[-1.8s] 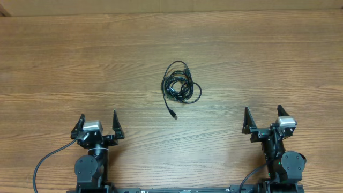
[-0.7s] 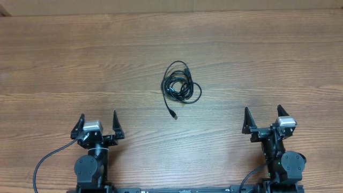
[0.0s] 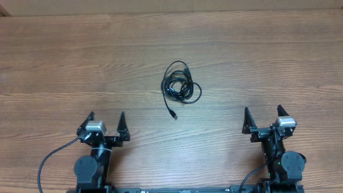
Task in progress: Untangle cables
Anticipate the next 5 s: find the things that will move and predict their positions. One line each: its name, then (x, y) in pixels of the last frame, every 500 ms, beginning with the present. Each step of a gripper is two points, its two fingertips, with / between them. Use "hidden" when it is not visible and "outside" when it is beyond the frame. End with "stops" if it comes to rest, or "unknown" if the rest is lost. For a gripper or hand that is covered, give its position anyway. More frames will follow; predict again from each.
robot's left gripper: (95, 112)/(123, 113) (92, 101)/(125, 113) (115, 83)/(141, 89) (138, 108)/(160, 104) (142, 118)/(164, 112) (151, 119)/(174, 117) (157, 92)/(179, 91) (152, 87)/(174, 81) (153, 94)/(173, 88) (158, 82)/(173, 77) (163, 83)/(175, 78)
robot's right gripper: (248, 108)/(277, 106) (248, 108)/(277, 106) (248, 108)/(277, 106) (248, 108)/(277, 106) (236, 112)/(259, 105) (233, 129)/(241, 111) (239, 115)/(256, 107) (218, 105)/(232, 113) (201, 85)/(224, 87) (196, 85)/(218, 90) (195, 86)/(217, 91)

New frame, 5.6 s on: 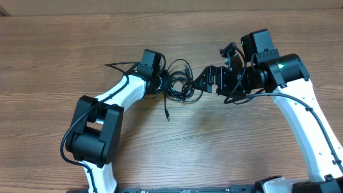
black USB cable: (176, 85) (175, 74) (176, 66) (175, 64) (174, 62) (182, 56) (197, 59) (192, 65) (171, 79) (158, 87) (158, 86)
black USB cable: (183, 87) (176, 86) (180, 96) (181, 98) (182, 100) (183, 100) (183, 100) (183, 100) (183, 102) stops
black USB cable: (180, 86) (175, 86) (178, 94) (179, 96) (180, 99) (181, 99) stops
robot's left gripper: (165, 84)/(170, 83) (174, 68)/(175, 68) (179, 46)/(179, 46) (191, 27)/(191, 27) (176, 35)/(176, 35) (205, 13)/(205, 13) (214, 20)/(214, 20) (194, 24)/(195, 24) (122, 43)/(128, 41) (140, 52)/(152, 49) (151, 57)/(172, 50)
robot's right gripper: (194, 86)/(216, 91) (194, 87)/(216, 92) (193, 87)/(215, 93) (194, 85)/(215, 91) (194, 85)/(216, 91) (178, 70)/(199, 71) (182, 56)/(200, 58) (182, 67)/(182, 67) (182, 81)/(182, 81) (177, 84)/(177, 84) (171, 82)/(171, 82)

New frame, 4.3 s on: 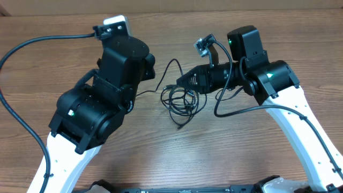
black USB cable: (159, 87) (158, 86) (157, 85) (158, 84) (165, 76) (166, 59) (163, 40) (124, 42) (80, 47) (56, 49) (56, 49)
black USB cable: (183, 103) (183, 104) (183, 104) (183, 104) (184, 104) (180, 105) (172, 106) stops
black USB cable: (182, 100) (182, 101) (182, 101) (182, 101) (182, 101) (179, 102) (175, 103) stops
robot's left gripper: (129, 50)/(139, 47) (150, 57)/(173, 51) (162, 59)/(175, 53) (165, 54)/(172, 50) (171, 40)/(171, 40) outside outside outside (16, 4)/outside (21, 50)/(42, 33) (71, 70)/(87, 62)
robot's right gripper: (179, 82)/(179, 82) (171, 83)/(171, 83) (169, 78)/(169, 78) (170, 79)/(170, 79) (173, 82)/(174, 81) (175, 86)/(193, 83) (179, 85)/(201, 85) (180, 88)/(202, 89) (181, 90)/(203, 92) stops

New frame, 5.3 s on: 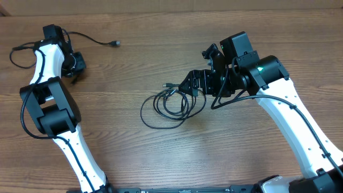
black USB cable: (56, 49) (61, 43) stops
black USB cable: (171, 107) (171, 107) (171, 107) (171, 107) (171, 107) (171, 107) (171, 107) (171, 107) (172, 107) (176, 109) (182, 109)
robot's left gripper: (77, 72)/(82, 71) (77, 30)/(82, 23) (69, 63)/(84, 45) (114, 62)/(135, 52) (151, 79)/(178, 82) (136, 98)/(164, 101) (159, 117)/(182, 123) (172, 121)/(188, 129) (178, 127)/(184, 130) (188, 108)/(188, 108) (166, 40)/(166, 40)
robot's right gripper: (181, 89)/(203, 90) (182, 90)/(204, 91) (184, 93)/(207, 94) (218, 75)/(242, 85) (232, 74)/(255, 87) stops

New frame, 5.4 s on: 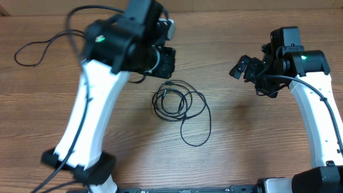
black USB cable: (186, 110) (186, 110) (186, 110) (186, 110) (186, 110) (186, 110) (184, 111) (182, 110) (179, 106) (171, 68) (165, 47)
black USB cable: (175, 104) (175, 104) (175, 104) (175, 104) (175, 104) (175, 104) (175, 104) (174, 105) (173, 105) (175, 100) (182, 94)
robot's left gripper: (165, 68)/(174, 69) (169, 84)/(191, 78) (173, 83)/(193, 71) (178, 83)/(186, 78) (177, 81)/(182, 78) (176, 83)/(182, 79) (179, 82)/(179, 82) (176, 85)/(180, 83) (183, 69)/(183, 69) (194, 13)/(194, 13) outside

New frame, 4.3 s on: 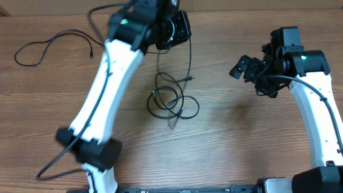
black USB cable: (174, 78) (168, 57) (162, 36) (131, 47) (123, 55) (104, 63) (81, 72) (60, 81) (51, 86) (51, 86) (48, 85)
black USB cable: (171, 103) (179, 97) (187, 91) stops
robot's left gripper: (190, 32)/(190, 32) outside outside outside (111, 4)/(111, 4) (77, 20)/(77, 20) (28, 40)/(28, 40) outside (1, 81)/(16, 62) (15, 93)/(26, 80) (10, 88)/(10, 87)

